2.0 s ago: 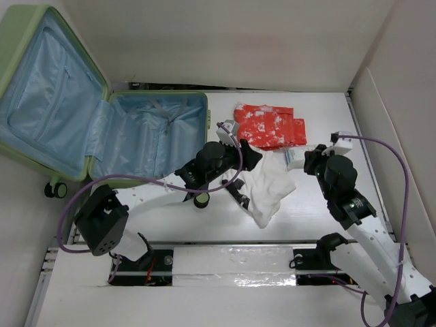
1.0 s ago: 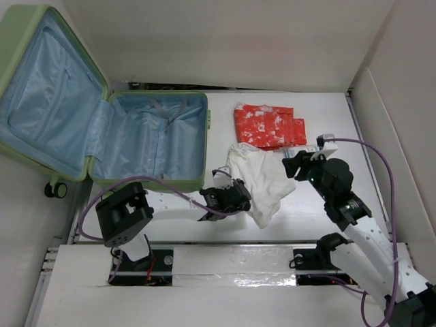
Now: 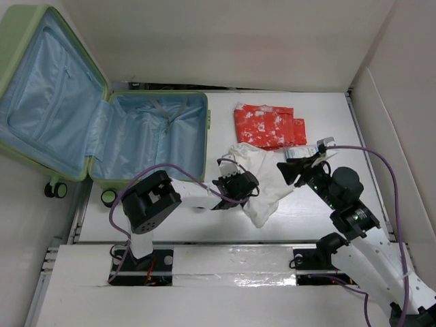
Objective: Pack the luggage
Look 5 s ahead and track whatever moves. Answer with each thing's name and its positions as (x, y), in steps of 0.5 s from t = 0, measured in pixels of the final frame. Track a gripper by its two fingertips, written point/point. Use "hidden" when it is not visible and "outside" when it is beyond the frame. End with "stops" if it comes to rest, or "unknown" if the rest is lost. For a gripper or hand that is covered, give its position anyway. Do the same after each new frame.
white garment with black print: (259, 183) (256, 177) (223, 96) (166, 136) stops
red and white folded garment: (268, 127) (268, 127) (268, 127) (268, 127) (268, 127) (268, 127) (269, 127) (271, 127) (273, 126) (258, 117) (207, 99)
robot's left gripper: (239, 185)/(241, 184) (246, 159)/(249, 159) (212, 81)/(214, 81) (151, 131)/(153, 129) (131, 126)/(140, 114) (250, 105)/(257, 104) (234, 128)/(249, 125) (233, 133)/(248, 130) (245, 127)/(248, 126) (248, 114)/(251, 113) (190, 85)/(193, 84)
robot's right gripper: (277, 163)/(286, 159) (281, 159)/(289, 156) (283, 154)/(292, 151) (279, 156)/(290, 152) (282, 155)/(282, 155) (292, 156)/(292, 156) (288, 159)/(299, 157) (280, 163)/(290, 160) (279, 163)/(288, 159) (277, 162)/(286, 157) (275, 161)/(284, 157)

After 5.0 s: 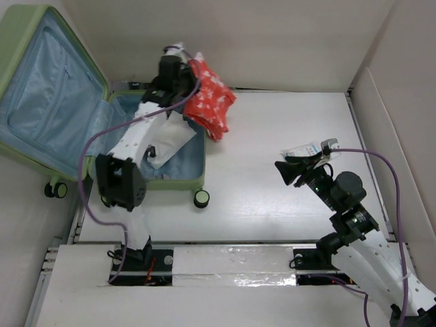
red and white folded garment: (208, 97) (183, 120) (167, 134) (162, 138) stops
small white and blue packet: (301, 157) (301, 157) (301, 157) (301, 157) (301, 157) (292, 158) (286, 162) (288, 164) (282, 160) (196, 109) (175, 125)
robot's left gripper: (198, 85)/(201, 84) (150, 123)/(152, 121) (131, 132)/(137, 129) (191, 105)/(199, 103) (255, 158)/(268, 161) (258, 156)/(274, 160) (260, 165)/(274, 168) (272, 160)/(286, 161) (278, 157)/(280, 157) (201, 113)/(203, 112) (126, 141)/(139, 129)
robot's right gripper: (275, 161)/(284, 157) (277, 160)/(287, 156) (277, 160)/(287, 157) (292, 157)/(293, 157) (320, 155)/(335, 168) (305, 148)/(310, 152) (290, 138)/(301, 143) (297, 137)/(309, 142) (294, 142)/(306, 145) (283, 150)/(292, 151) (276, 151)/(286, 152)

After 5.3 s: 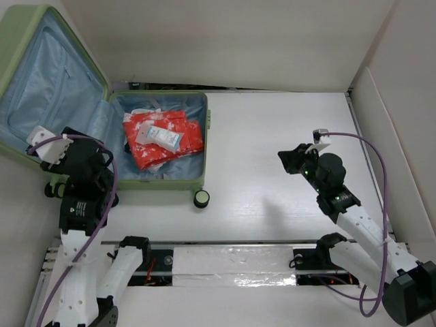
green hard-shell suitcase: (101, 114) (101, 114) (101, 114) (101, 114) (104, 114) (117, 117) (134, 124) (149, 133) (154, 136) (156, 137) (171, 140)
robot's left gripper: (70, 150)/(82, 134) (55, 159)/(75, 139) (38, 172)/(50, 152) (28, 168)/(36, 153) (35, 155)/(37, 152) (115, 145)/(120, 143) (187, 153)/(200, 167) (182, 100)/(190, 113) (101, 90)/(104, 87) (64, 129)/(67, 126) (104, 138)/(106, 136)
robot's right gripper: (279, 152)/(279, 152) (277, 154)/(277, 154) (270, 157)/(271, 157) (266, 159)/(267, 159) (264, 159)/(265, 159) (261, 164)/(261, 163) (259, 163)/(261, 163) (263, 159)/(263, 159) (261, 158)/(261, 158) (254, 164)/(254, 164) (247, 143)/(252, 142)

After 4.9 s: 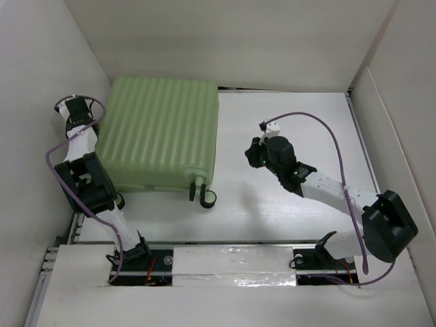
green hard-shell suitcase: (159, 137) (205, 149) (226, 156) (237, 157) (237, 157) (237, 157) (230, 152) (228, 146) (235, 140) (238, 140) (228, 135)
robot's left gripper: (96, 136)/(97, 134) (159, 155)/(161, 153) (155, 182)/(171, 174) (173, 166)/(176, 164) (162, 135)/(173, 126) (152, 70)/(164, 59) (170, 128)/(180, 119) (143, 161)/(152, 148) (160, 160)/(170, 149) (165, 153)/(174, 143) (163, 165)/(171, 156)
robot's right gripper: (247, 151)/(249, 151) (273, 134)/(279, 134) (264, 94)/(276, 93) (306, 146)/(306, 146) (289, 186)/(289, 186) (268, 203)/(268, 203) (275, 182)/(275, 182) (274, 127)/(274, 127) (309, 116)/(312, 116) (288, 137)/(290, 137) (264, 105)/(265, 105)

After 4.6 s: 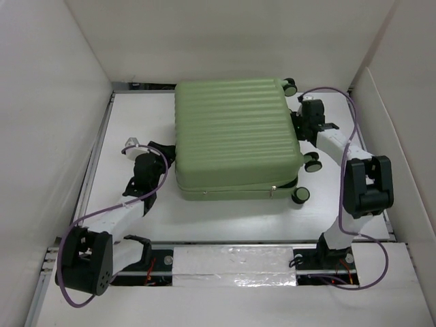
green hard-shell suitcase: (238, 140) (226, 134) (221, 132) (224, 131) (231, 129) (231, 129) (225, 133) (220, 132) (216, 131) stops
robot's left gripper: (166, 156)/(174, 146) (163, 167)/(171, 158) (156, 167)/(163, 160) (164, 156)/(174, 147) (166, 152)/(175, 144) (173, 147)/(176, 145) (172, 164)/(175, 161) (179, 179)/(184, 175) (178, 176)/(185, 173) (188, 186)/(197, 182) (194, 186)/(200, 183)
robot's right gripper: (286, 135)/(289, 135) (258, 100)/(265, 99) (294, 98)/(298, 98) (292, 153)/(292, 153) (291, 174)/(291, 174) (287, 168)/(287, 168) (285, 161)/(285, 161) (283, 130)/(283, 130) (287, 146)/(287, 146) (255, 180)/(258, 176) (250, 179)/(253, 176)

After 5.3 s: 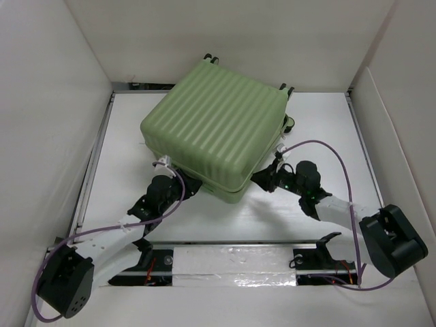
green hard-shell suitcase: (217, 129) (217, 129) (217, 129) (217, 129) (219, 128) (222, 125) (223, 125) (223, 125) (223, 125) (228, 130) (237, 138)
robot's left gripper: (195, 184)/(201, 182) (196, 183)/(201, 182) (196, 187)/(204, 184) (201, 189)/(206, 187) (208, 185)/(211, 185) (229, 189)/(231, 189) (189, 158)/(201, 154) (133, 88)/(144, 73) (157, 117)/(169, 107) (163, 135)/(173, 124) (167, 166)/(178, 155)
robot's right gripper: (249, 177)/(250, 176) (251, 180)/(251, 180) (251, 184)/(256, 179) (250, 178)/(251, 177) (249, 187)/(249, 187) (234, 196)/(234, 196) (232, 195)/(232, 195) (226, 214)/(237, 207) (288, 162)/(288, 162) (283, 139)/(284, 139) (287, 130)/(288, 130)

